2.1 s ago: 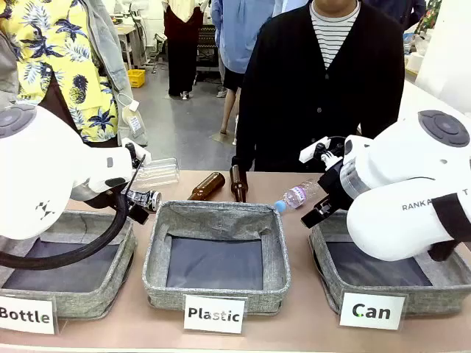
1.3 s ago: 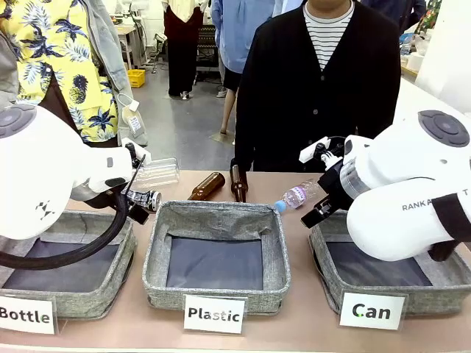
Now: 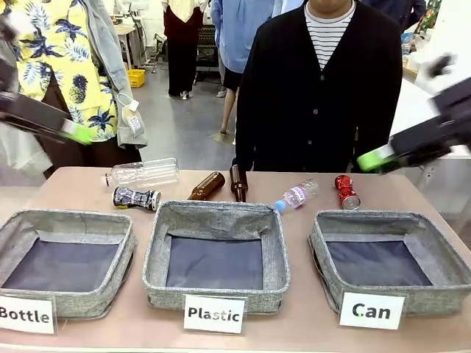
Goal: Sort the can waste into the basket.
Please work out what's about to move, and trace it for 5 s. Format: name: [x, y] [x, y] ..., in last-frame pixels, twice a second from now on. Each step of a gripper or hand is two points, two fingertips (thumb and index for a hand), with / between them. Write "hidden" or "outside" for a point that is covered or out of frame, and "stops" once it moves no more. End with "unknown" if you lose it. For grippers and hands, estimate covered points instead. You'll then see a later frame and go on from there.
small plastic bottle with blue cap: [297, 196] [297, 196] [297, 196] [297, 196] [297, 191] [290, 166] [258, 168] [228, 236] [223, 270] [221, 263] [222, 266]
person's hand: outside outside outside [307, 162]/[313, 169] [310, 179]/[316, 190] [299, 156]/[307, 165] [266, 153]/[273, 169] [240, 201]/[240, 226] [243, 189]/[243, 209] [259, 143]/[260, 154] [273, 127]/[270, 135]
robot's left gripper: [85, 138]/[64, 136] outside outside outside stops
robot's right gripper: [383, 169]/[369, 160] outside outside outside [434, 171]/[403, 153] [425, 180]/[396, 165] outside outside outside/[463, 165] [424, 174]/[390, 165] [414, 170]/[379, 166]

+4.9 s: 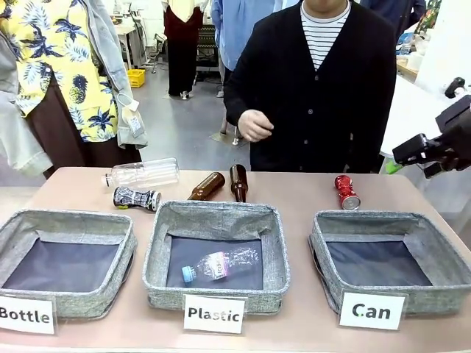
small plastic bottle with blue cap: [222, 265] [225, 273] stops
crushed red can: [347, 193] [347, 193] [347, 193] [347, 193] [349, 194] [360, 191] [388, 183] [419, 200] [427, 236] [401, 274] [399, 275]
brown glass bottle: [239, 185] [239, 185] [239, 185] [239, 185] [239, 185] [239, 185] [239, 185] [237, 177] [208, 143] [141, 171] [98, 236]
person's hand: [273, 127]/[270, 135] outside outside outside [263, 154]/[259, 160] [258, 166]/[247, 171] [254, 187]/[240, 189] [249, 177]/[237, 182] [224, 145]/[202, 156] [161, 174]/[130, 179] [122, 231]/[86, 236]
robot's right gripper: [421, 174]/[386, 168] [373, 173]/[344, 173] [365, 171]/[337, 172] [361, 186]/[334, 185] [348, 196]/[342, 196] [351, 195]/[346, 195] [386, 178]/[373, 176] [408, 209]/[406, 212] [418, 217]/[431, 234] [415, 215]/[429, 234] [406, 214]/[419, 231]

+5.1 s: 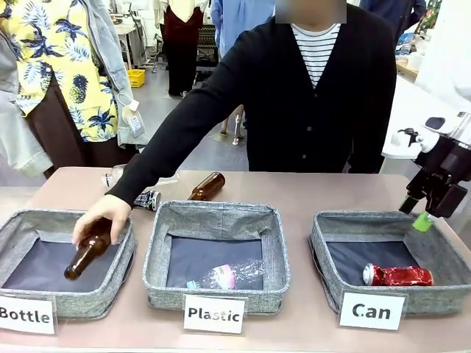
brown glass bottle: [89, 249] [95, 259] stops
person's hand: [114, 243]/[77, 247] [122, 229]/[92, 237] [169, 174]/[154, 182] [243, 133]/[239, 140] [258, 161]/[253, 166] outside outside [259, 150]/[256, 154] [241, 157]/[231, 160] [225, 182]/[204, 181] [220, 195]/[197, 194]
robot's left gripper: outside outside outside outside outside outside outside [90, 209]/[61, 202] [121, 176]/[89, 169] [120, 183]/[89, 176] [117, 168]/[96, 161]
robot's right gripper: [404, 213]/[416, 229] [414, 199]/[425, 184] [427, 166]/[434, 125] [423, 168]/[429, 128] stops

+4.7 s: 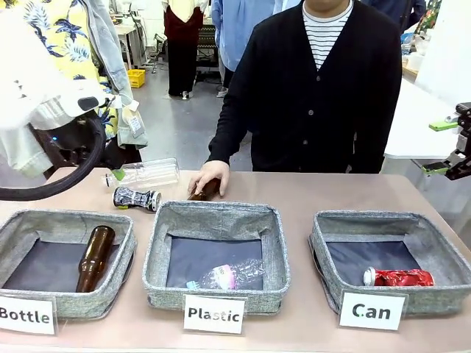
brown glass bottle: [94, 262] [94, 262] [94, 262] [94, 262] [97, 262] [92, 262] [85, 262] stops
brown glass bottle: [205, 189] [204, 190] [166, 163] [91, 219] [70, 252] [65, 258] [60, 260] stops
person's hand: [222, 195]/[197, 193] [219, 196]/[197, 194] [187, 167]/[157, 157] [115, 212]/[81, 213] [90, 239]/[52, 244] [118, 201]/[88, 208] [155, 151]/[138, 159] outside outside outside outside
robot's left gripper: [122, 178]/[93, 172] [76, 163]/[61, 155] outside outside outside outside outside [64, 145]/[40, 134] [127, 176]/[106, 161] [133, 177]/[113, 163] [143, 190]/[139, 169]

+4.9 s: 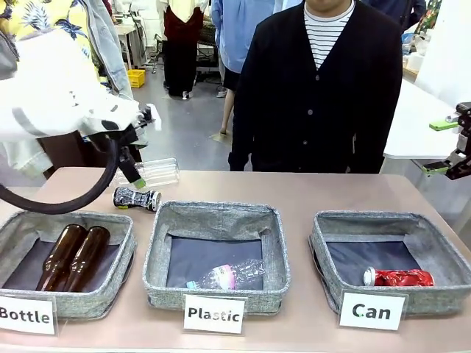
large clear plastic bottle: [142, 174] [142, 174] [142, 174] [142, 174] [142, 169] [141, 148] [168, 177] [195, 206] [203, 235] [209, 255] [210, 259]
person's hand: outside [215, 140]/[211, 144] [197, 151]/[186, 150] [168, 168]/[144, 159] [145, 177]/[112, 160] [144, 151]/[114, 132] [171, 177]/[132, 161] [198, 202]/[151, 191] [217, 176]/[182, 172] [242, 124]/[228, 130] [261, 128]/[258, 133]
robot's left gripper: [140, 185]/[130, 165] [120, 199]/[139, 179] [112, 189]/[133, 167] [55, 167]/[70, 138] outside outside outside [91, 171]/[100, 144] [91, 171]/[98, 147] [58, 176]/[63, 152] [66, 181]/[72, 156]

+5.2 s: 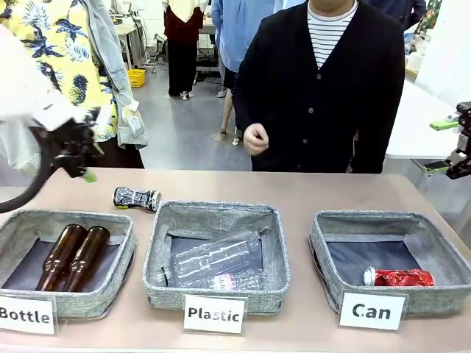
crushed black patterned can: [137, 199] [137, 199] [136, 200] [134, 202] [138, 199] [132, 182] [118, 179] [110, 191] [127, 189] [242, 179] [356, 203]
robot's left gripper: [95, 181]/[103, 157] [134, 190]/[145, 169] [140, 201]/[151, 182] [136, 212]/[148, 195] [144, 206]/[144, 206] [140, 197]/[142, 194] [122, 181]/[128, 172] [106, 214]/[114, 201] [119, 206]/[127, 194] [240, 188]/[243, 172] [365, 217]/[362, 203]
robot's right gripper: [425, 169]/[431, 129] [425, 169]/[431, 129] [425, 169]/[431, 129] [425, 169]/[431, 129] [425, 169]/[431, 129] [425, 169]/[431, 129] [425, 169]/[431, 129] [425, 169]/[431, 129] [426, 170]/[432, 130] outside outside

